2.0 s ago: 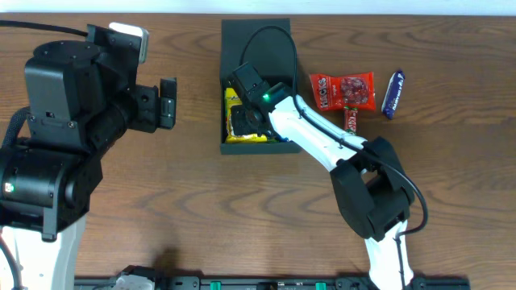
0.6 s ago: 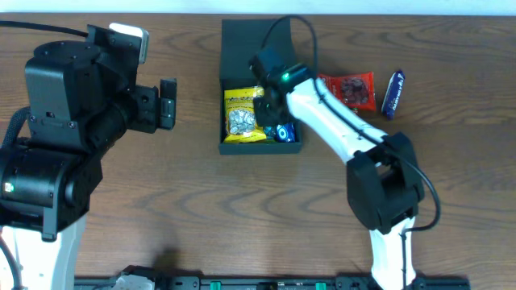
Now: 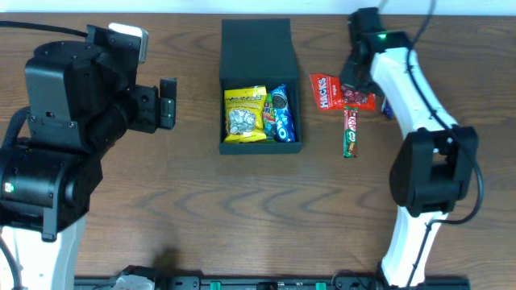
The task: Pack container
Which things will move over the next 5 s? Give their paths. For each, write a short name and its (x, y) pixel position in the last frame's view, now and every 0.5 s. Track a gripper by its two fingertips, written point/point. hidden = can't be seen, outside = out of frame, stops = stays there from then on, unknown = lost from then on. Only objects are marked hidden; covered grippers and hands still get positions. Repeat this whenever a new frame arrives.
red Hacks candy bag: (343, 92) (343, 92) (344, 88) (347, 85) (338, 85) (271, 93) (262, 99) (254, 105) (247, 110) (241, 113) (236, 116)
right gripper: (346, 84)/(352, 76) (360, 98)/(339, 56) (350, 96)/(338, 67) (344, 92)/(339, 75) (334, 85)/(330, 77) (268, 91)/(267, 83) (261, 94)/(259, 86) (254, 96)/(251, 89) (248, 101)/(245, 93) (239, 108)/(237, 102) (232, 114)/(229, 108)

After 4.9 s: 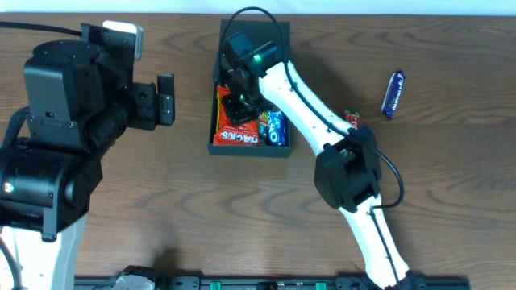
red and green KitKat bar: (352, 136) (352, 136) (352, 136) (352, 136) (352, 136) (352, 136) (351, 136) (348, 134) (345, 132) (307, 112) (271, 112)
left gripper: (167, 95)/(167, 104) (170, 100)/(170, 109) (176, 94)/(176, 102) (181, 89)/(181, 97) stops
right gripper: (233, 114)/(230, 109) (229, 112)/(226, 106) (232, 123)/(229, 117) (234, 128)/(231, 122) (252, 118)/(253, 113) (308, 119)/(321, 117) (341, 121)/(360, 121) (341, 119)/(356, 119) (340, 117)/(352, 117) (303, 98)/(313, 98) (269, 89)/(283, 89)

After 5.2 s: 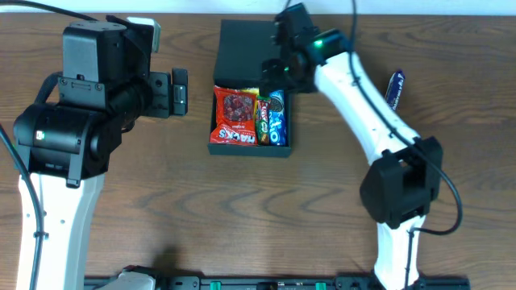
blue Dairy Milk bar: (393, 94) (393, 94) (393, 94) (391, 92) (389, 90) (385, 88) (335, 82) (279, 91) (287, 107) (277, 108) (273, 116)
right gripper: (263, 91)/(279, 91) (355, 81)/(377, 88) (380, 93)/(402, 99) (382, 92)/(398, 97) (382, 92)/(394, 95) (378, 92)/(390, 94) (330, 87)/(342, 87) (275, 97)/(286, 94) (284, 113)/(295, 108) (272, 118)/(284, 116) (264, 118)/(280, 117)

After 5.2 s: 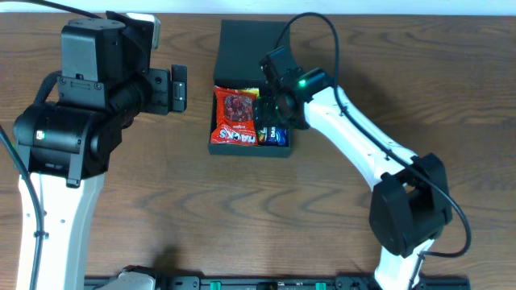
dark green box with hinged lid: (252, 89) (252, 89) (252, 89) (252, 89) (252, 89) (251, 85) (248, 77) (247, 75) (247, 75) (247, 82) (250, 115)
left gripper: (180, 84)/(180, 92) (196, 55)/(195, 61) (196, 53)/(195, 58) (197, 60)/(196, 64) (211, 59)/(210, 63) (213, 50)/(212, 54) (205, 37)/(205, 41) (203, 33)/(203, 37) (202, 33)/(202, 37) (204, 46)/(204, 49) (206, 50)/(206, 53)
right gripper: (262, 118)/(280, 118) (307, 82)/(319, 83) (309, 77)/(313, 75) (297, 80)/(297, 76) (293, 79)/(293, 75) (291, 69)/(291, 65) (287, 51)/(287, 46) (287, 45)/(287, 37) (286, 48)/(286, 39) (284, 52)/(284, 46) (278, 52)/(278, 48)

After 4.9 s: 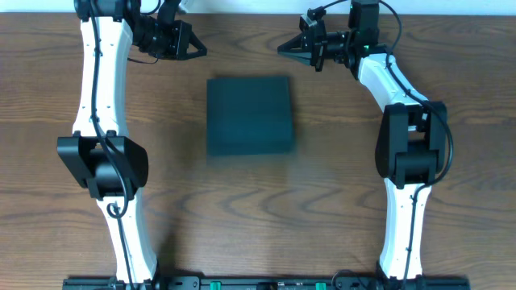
left gripper: (206, 50)/(206, 53) (203, 52)/(203, 56) (206, 60)/(206, 64) (197, 66)/(195, 73) (171, 191)/(163, 230) (185, 226)/(174, 279) (197, 218)/(191, 279) (189, 209)/(173, 275) (147, 178)/(101, 203) (146, 177)/(93, 197) (152, 180)/(98, 197)
right gripper: (278, 52)/(278, 48) (281, 52)/(281, 49) (322, 60)/(324, 55) (361, 77)/(361, 70) (379, 224)/(371, 185) (360, 281)/(349, 235) (345, 288)/(338, 239) stops

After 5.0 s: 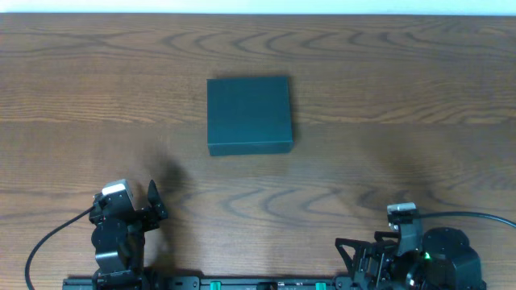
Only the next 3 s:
right gripper: (343, 288)/(336, 238) (363, 248)/(338, 230) (384, 206)/(340, 222) (364, 205)/(322, 215) stops

